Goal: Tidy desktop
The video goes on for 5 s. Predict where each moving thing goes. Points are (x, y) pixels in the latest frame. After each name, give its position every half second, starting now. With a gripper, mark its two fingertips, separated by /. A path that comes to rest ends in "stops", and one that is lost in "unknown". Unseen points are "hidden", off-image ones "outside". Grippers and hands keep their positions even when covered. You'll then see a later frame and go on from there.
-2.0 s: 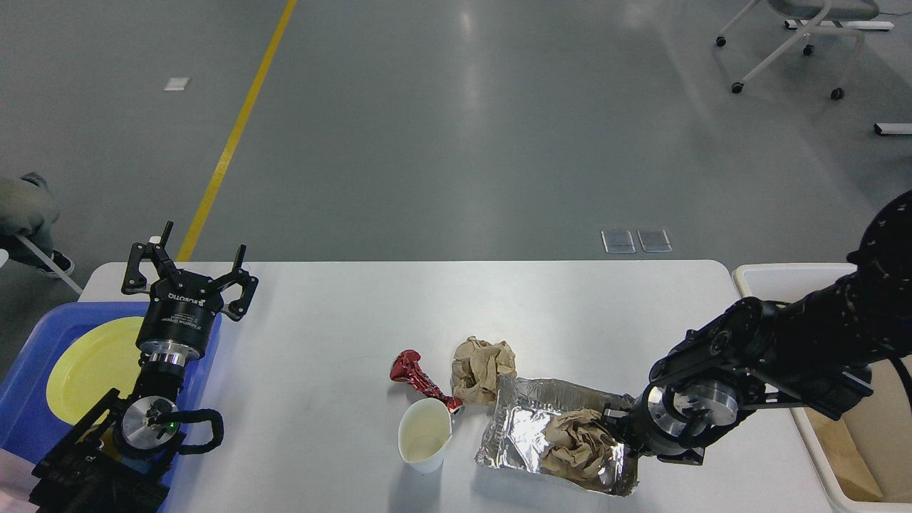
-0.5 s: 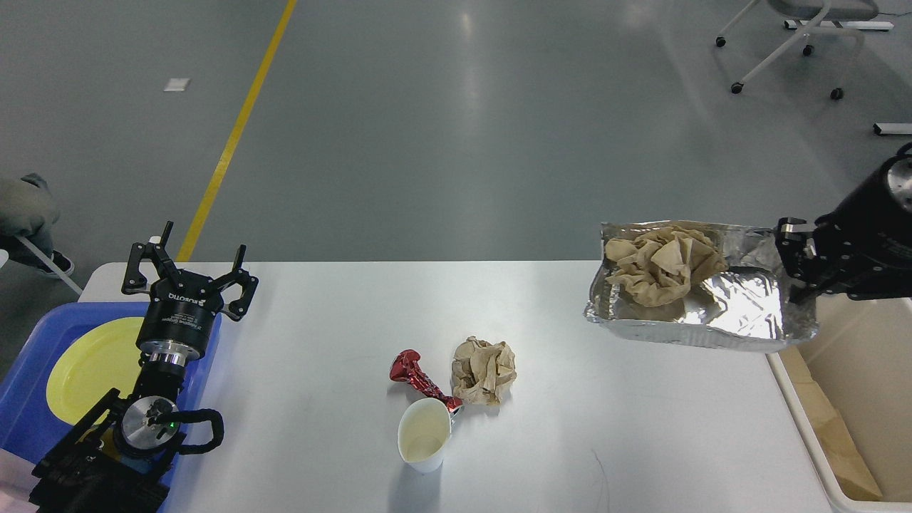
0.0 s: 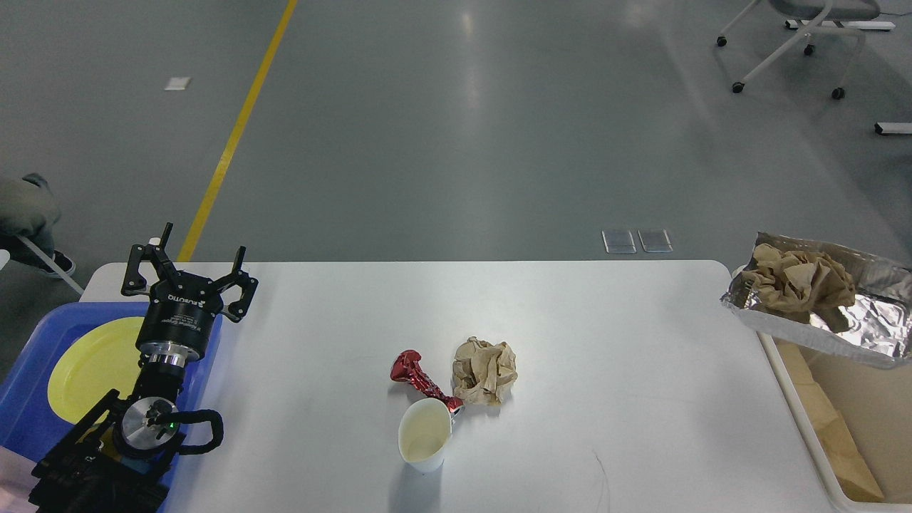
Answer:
foil tray: (826, 301) (865, 347) (869, 412) (855, 434) (847, 457) stops
crumpled brown paper: (798, 282) (832, 334) (836, 402) (830, 434) hidden hidden hidden hidden hidden hidden hidden
robot's right gripper: outside outside outside (895, 425)/outside (878, 412)/outside (856, 312)/outside (712, 270)/(786, 271) (603, 274)/(692, 266) (602, 277)/(693, 276) (581, 264)/(659, 279) (489, 342)/(546, 362)

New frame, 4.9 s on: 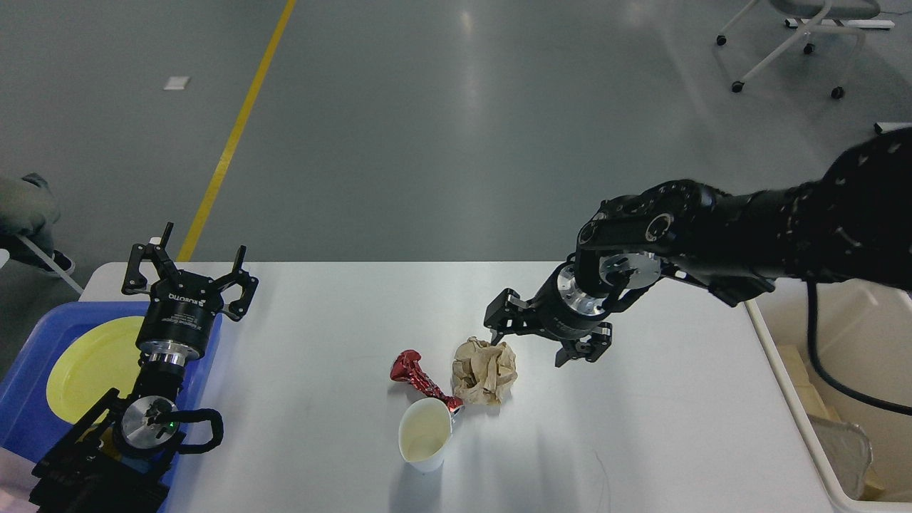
crumpled brown paper: (484, 370) (484, 370) (484, 371) (486, 373) (492, 373) (489, 363) (553, 341) (627, 322) (686, 289) (778, 278) (825, 339)
robot's right gripper: (498, 336)/(556, 356) (473, 341)/(523, 363) (479, 348)/(527, 371) (487, 356)/(530, 381) (510, 375)/(510, 375) (503, 369)/(503, 369) (590, 342)/(590, 342) (653, 328)/(653, 328) (695, 298)/(695, 298) (823, 273)/(823, 273) outside

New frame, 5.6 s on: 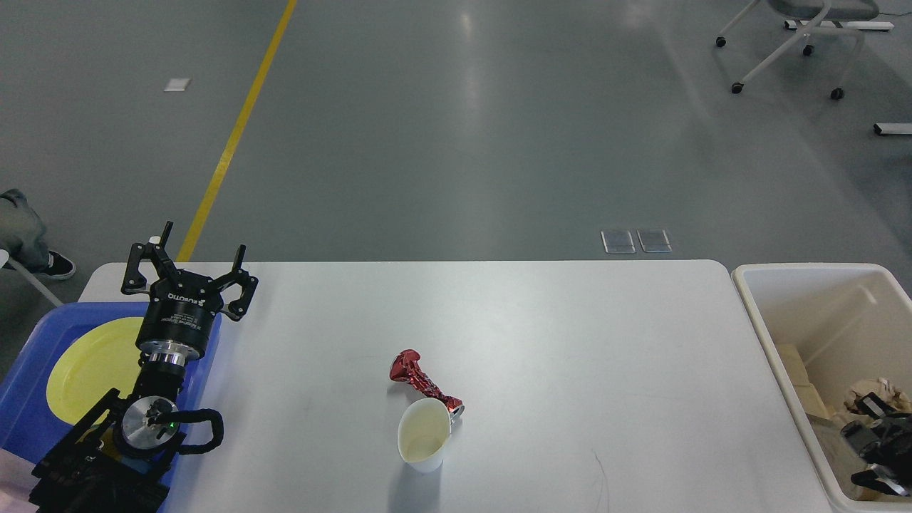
crumpled brown paper: (878, 406) (894, 412) hidden hidden (844, 462) stops
robot's right gripper: outside (886, 421)/outside (898, 401)/outside (849, 363)/(904, 406) (727, 301)/(795, 313) (618, 290)/(698, 289) (599, 257)/(690, 250) (610, 257)/(702, 252) (596, 258)/(688, 257) (567, 282)/(657, 282) (493, 340)/(568, 348)

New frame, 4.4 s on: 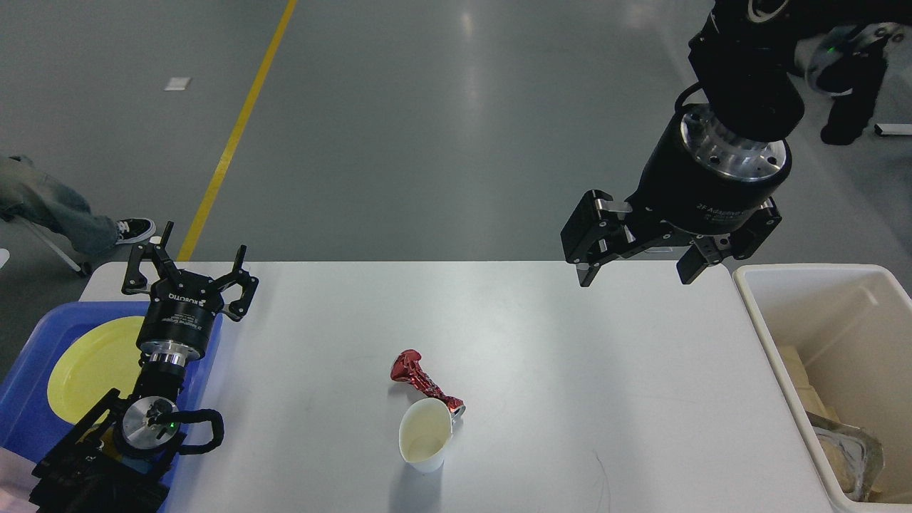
white paper cup: (425, 435) (425, 435) (425, 435) (425, 435) (425, 435) (428, 442) (445, 437) (511, 396) (629, 322) (721, 296) (845, 302)
robot's right gripper: (579, 276)/(670, 274) (503, 318)/(581, 325) (463, 397)/(527, 415) (413, 427)/(472, 447) (438, 438)/(456, 444) (445, 452)/(445, 452) (452, 447)/(452, 447) (527, 403)/(527, 403) (657, 323)/(657, 323) (728, 306)/(728, 306) (879, 313)/(879, 313)

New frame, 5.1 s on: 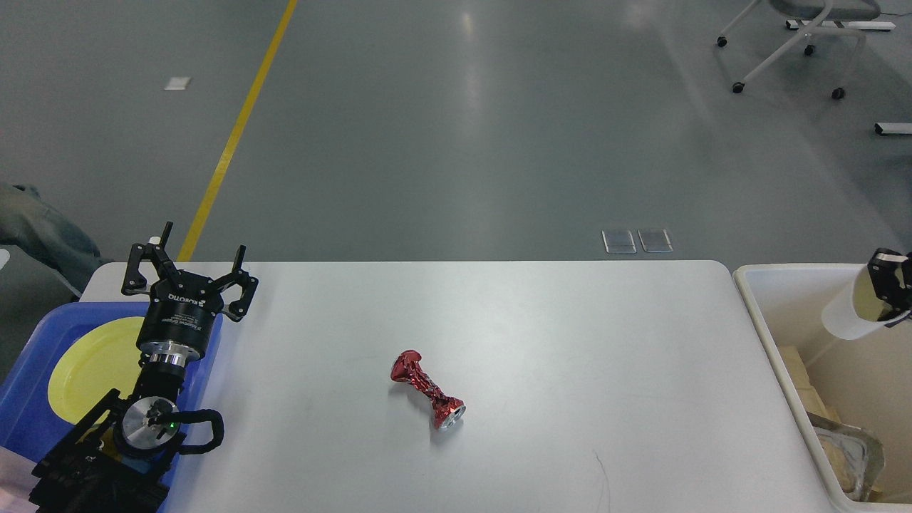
white paper cup: (859, 304) (884, 357) (881, 411) (851, 433) (832, 432) stops
robot's right gripper: (885, 317)/(885, 317) outside outside (883, 416)/outside (885, 396)/outside (849, 329)/outside (754, 269)/(832, 274) (637, 264)/(724, 245) (664, 271)/(763, 248) (607, 284)/(686, 285) (547, 343)/(601, 311)

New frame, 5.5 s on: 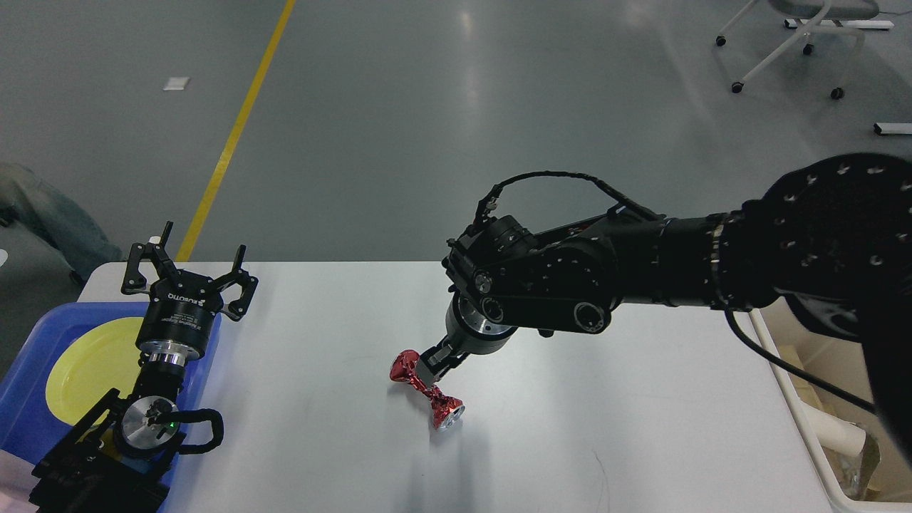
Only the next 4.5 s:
crushed red can: (428, 390) (428, 390) (428, 390) (428, 390) (431, 386) (436, 372) (440, 359) (497, 327) (618, 286) (743, 251)
robot's right gripper: (445, 369)/(489, 334) (404, 385)/(448, 359) (418, 410)/(459, 383) (421, 415)/(460, 392) (439, 409)/(454, 400) (447, 403)/(447, 403) (457, 376)/(457, 376) (512, 344)/(512, 344) (640, 275)/(640, 275) (752, 274)/(752, 274)

